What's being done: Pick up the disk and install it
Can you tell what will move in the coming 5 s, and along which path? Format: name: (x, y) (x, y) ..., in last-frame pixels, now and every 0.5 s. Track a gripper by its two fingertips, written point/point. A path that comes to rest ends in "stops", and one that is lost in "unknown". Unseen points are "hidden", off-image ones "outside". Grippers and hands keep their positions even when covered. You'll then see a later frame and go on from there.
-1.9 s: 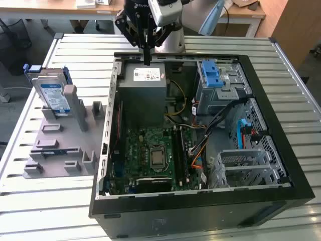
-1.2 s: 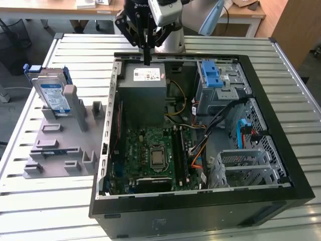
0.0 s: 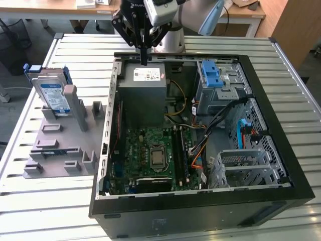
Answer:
black robot gripper: (144, 65)/(145, 59) (143, 65)/(144, 59) (141, 65)/(142, 59) (139, 65)/(140, 59) (138, 65)/(139, 59) (136, 65)/(138, 59) (134, 65)/(136, 59) (131, 65)/(133, 59) (129, 65)/(130, 59) (126, 65)/(128, 59) (124, 65)/(126, 59)

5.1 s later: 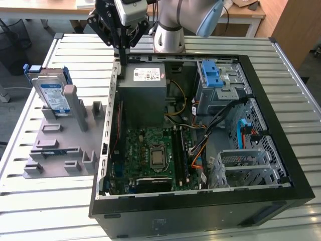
black robot gripper: (124, 65)/(125, 59) (122, 65)/(123, 59) (120, 65)/(122, 59) (120, 65)/(122, 59) (118, 65)/(120, 59) (117, 65)/(119, 59) (116, 65)/(118, 59) (115, 65)/(117, 59) stops

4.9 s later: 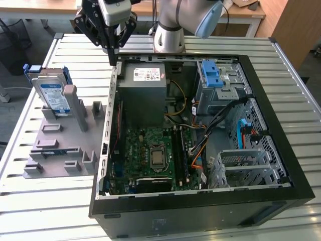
black robot gripper: (113, 65)/(115, 59) (112, 65)/(114, 59) (111, 65)/(114, 59) (110, 65)/(113, 59) (109, 65)/(111, 59) (108, 65)/(110, 59) (106, 65)/(109, 59) (105, 65)/(107, 59) (104, 65)/(106, 59) stops

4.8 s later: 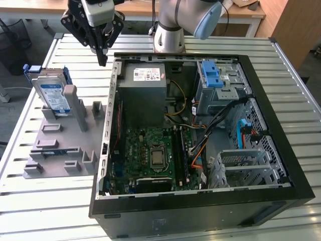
black robot gripper: (102, 65)/(105, 59) (101, 66)/(104, 59) (100, 66)/(103, 59) (99, 66)/(102, 59) (98, 66)/(101, 59) (95, 66)/(98, 59) (92, 65)/(95, 59) (88, 64)/(92, 58) (86, 63)/(89, 57) stops

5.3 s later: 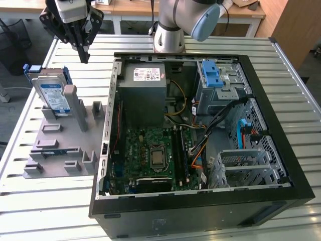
black robot gripper: (84, 62)/(88, 56) (80, 62)/(84, 56) (76, 61)/(80, 55) (72, 60)/(76, 54) (70, 60)/(74, 54) (70, 60)/(74, 54) (68, 60)/(72, 54) (66, 60)/(70, 54) (64, 60)/(68, 54) (61, 58)/(65, 52) (57, 57)/(62, 51)

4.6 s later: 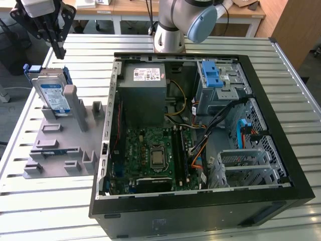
black robot gripper: (60, 58)/(64, 52) (57, 57)/(61, 51) (53, 56)/(58, 50) (51, 56)/(55, 50) (48, 55)/(52, 49) (43, 55)/(48, 49) (39, 55)/(43, 49) (34, 56)/(39, 50) (29, 56)/(35, 50) (27, 56)/(32, 50) (25, 56)/(31, 50)

